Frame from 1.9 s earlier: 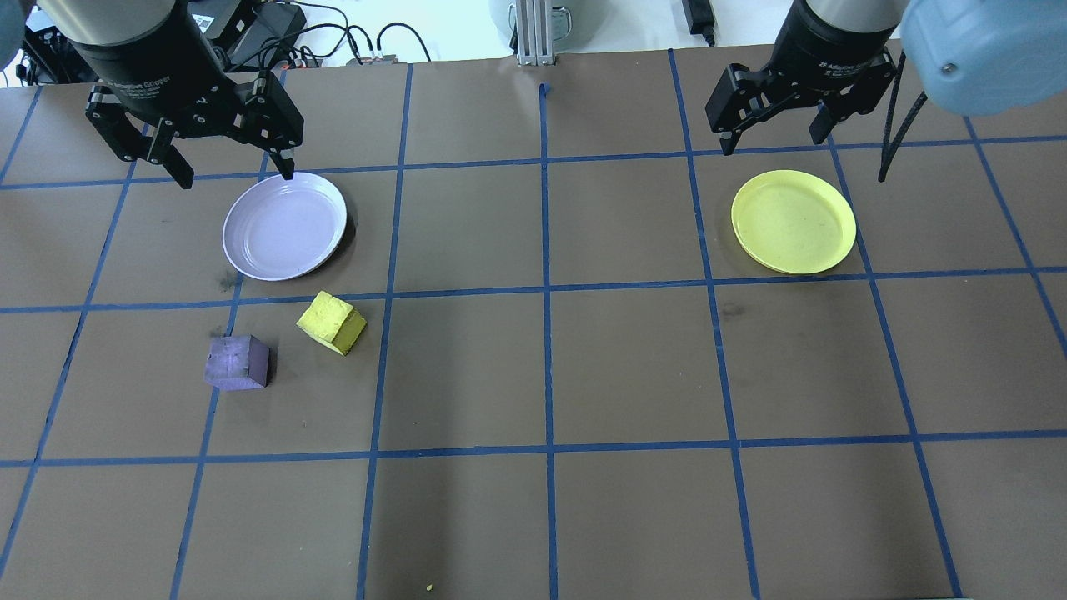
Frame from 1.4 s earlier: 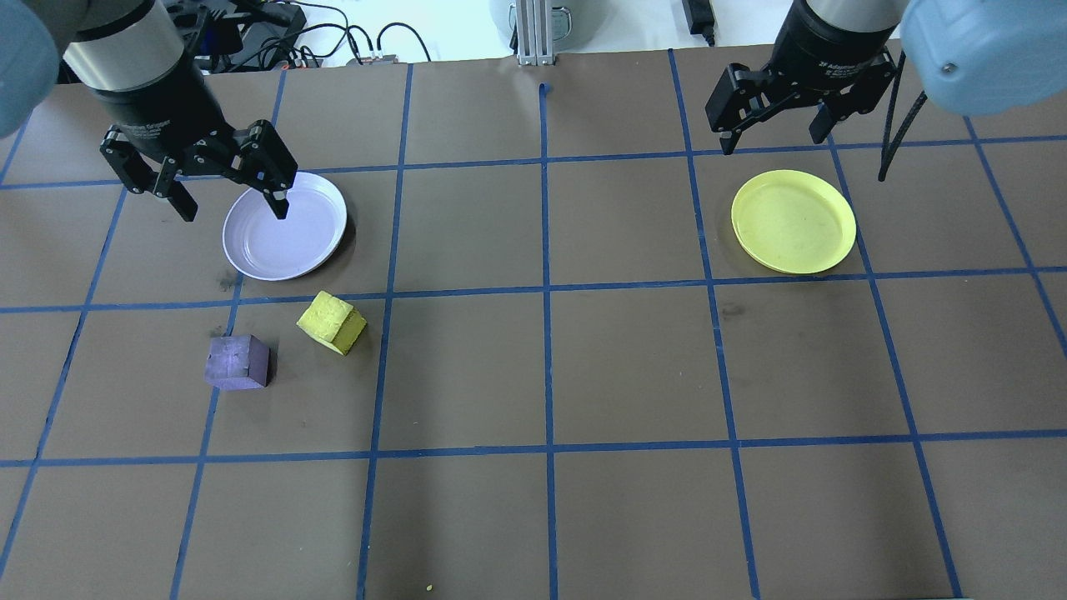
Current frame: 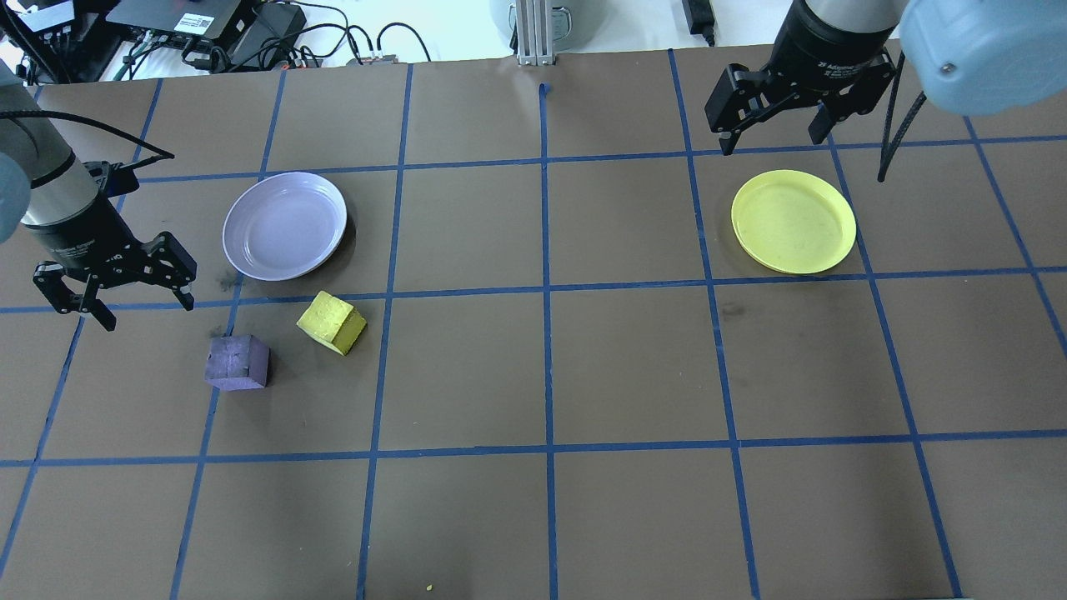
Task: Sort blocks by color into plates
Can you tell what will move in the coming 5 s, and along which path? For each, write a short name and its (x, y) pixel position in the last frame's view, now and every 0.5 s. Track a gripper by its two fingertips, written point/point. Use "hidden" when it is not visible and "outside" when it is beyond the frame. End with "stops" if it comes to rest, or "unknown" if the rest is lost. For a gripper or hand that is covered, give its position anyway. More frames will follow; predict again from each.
purple block: (238, 362) (238, 362) (238, 362) (238, 362) (238, 362) (238, 363) (238, 365) (222, 343) (219, 278) (236, 233) (253, 217)
left gripper: (110, 328)/(188, 308) (143, 328)/(217, 312) (164, 349)/(236, 335) (174, 362)/(245, 350) (189, 368)/(257, 355) (201, 366)/(263, 358) (206, 358)/(258, 362) (187, 333)/(243, 339) (184, 266)/(241, 273) (203, 220)/(257, 229) (222, 204)/(273, 215)

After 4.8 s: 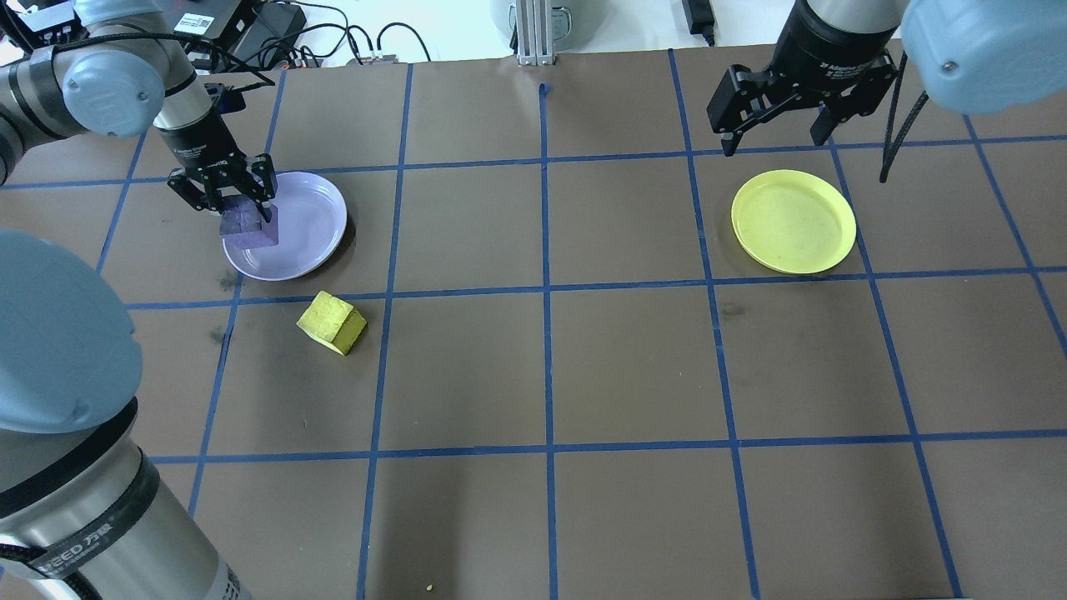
purple block: (250, 222) (260, 207) (282, 207) (287, 207) (287, 207) hidden hidden hidden hidden hidden hidden
yellow block: (332, 323) (332, 323) (332, 323) (332, 323) (332, 323) (332, 323) (332, 323) (332, 323) (332, 324) (335, 326) (359, 322)
left gripper: (218, 208)/(270, 218) (232, 195)/(280, 207) (237, 195)/(292, 196) (267, 174)/(327, 179) (299, 203)/(355, 218) (308, 282)/(363, 302) (299, 295)/(354, 314) (304, 303)/(359, 322) (306, 306)/(357, 325) (310, 305)/(353, 325) (335, 301)/(374, 316)

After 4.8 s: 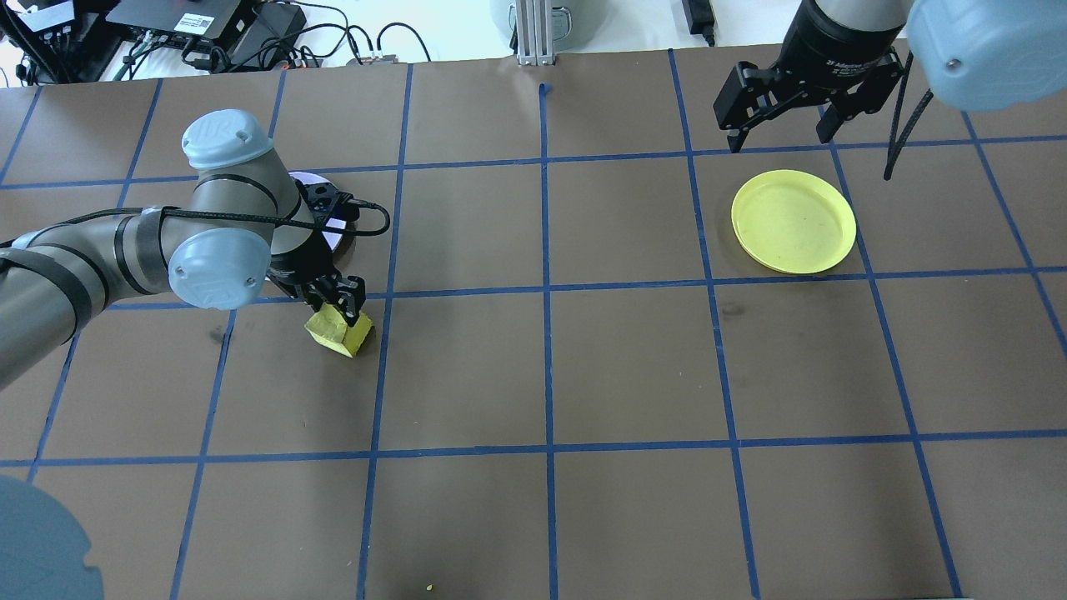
yellow block: (338, 328) (406, 307) (516, 309) (574, 344) (607, 356) (610, 340) (615, 332) stops
left gripper: (315, 307)/(353, 323) (381, 287)/(422, 298) (491, 294)/(534, 294) (552, 330)/(592, 329) (588, 345)/(629, 343) (579, 331)/(636, 331) (542, 297)/(608, 295) (479, 255)/(545, 252) (407, 221)/(474, 217) (353, 188)/(427, 191) (313, 164)/(402, 167)
right gripper: (734, 150)/(824, 140) (734, 150)/(824, 140) (735, 150)/(825, 140) (749, 150)/(837, 143) (750, 152)/(839, 145) (752, 154)/(840, 147) (750, 164)/(837, 157) (729, 189)/(814, 177) (675, 235)/(754, 216) (627, 281)/(700, 258) (602, 307)/(670, 286)

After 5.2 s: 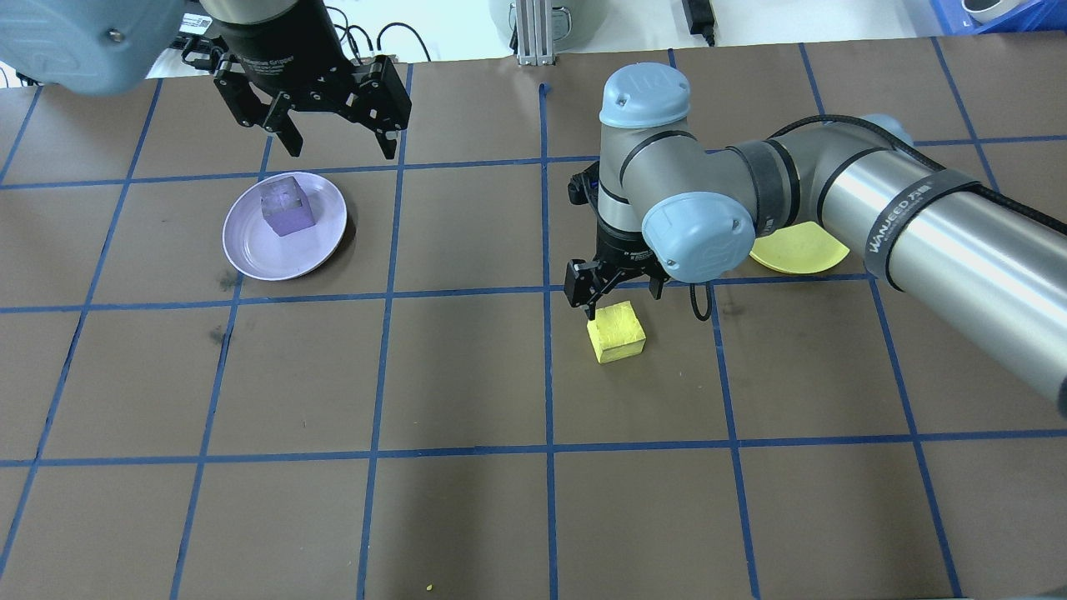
yellow block: (615, 332) (615, 332) (615, 332) (615, 332) (616, 331) (618, 319) (662, 272) (744, 201) (804, 190) (809, 195) (809, 198)
right gripper: (590, 318)/(657, 298) (585, 325)/(649, 303) (584, 326)/(648, 306) (585, 335)/(647, 315) (589, 334)/(642, 316) (594, 315)/(639, 300) (640, 266)/(685, 249) (723, 195)/(767, 175) (782, 187)/(824, 164) (785, 193)/(829, 168) (780, 184)/(841, 162)

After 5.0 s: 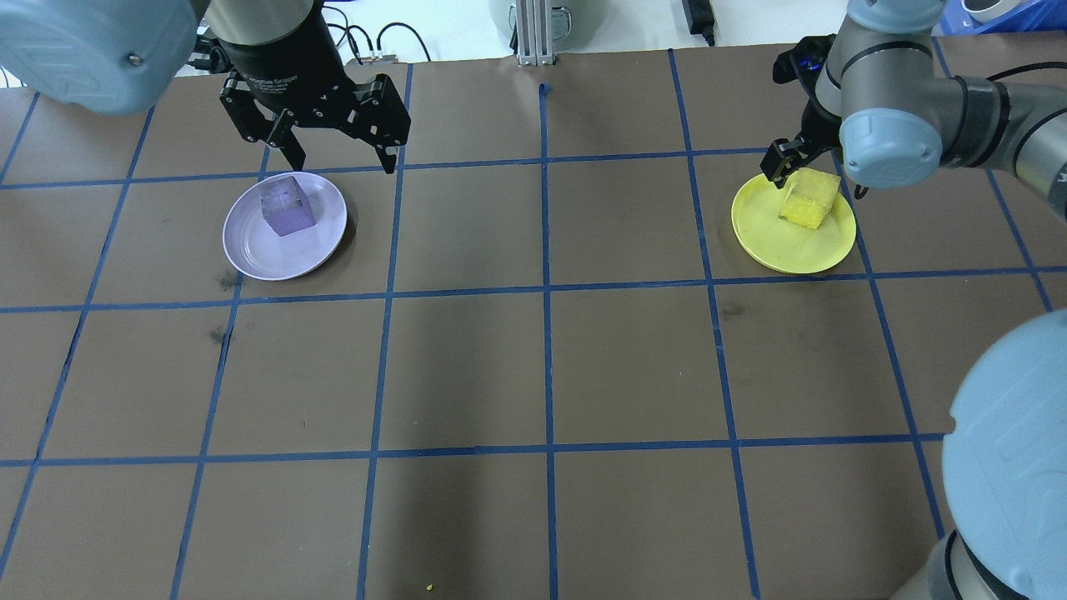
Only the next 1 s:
right gripper: (779, 185)/(839, 163) (787, 169)/(864, 152) (769, 177)/(858, 169)

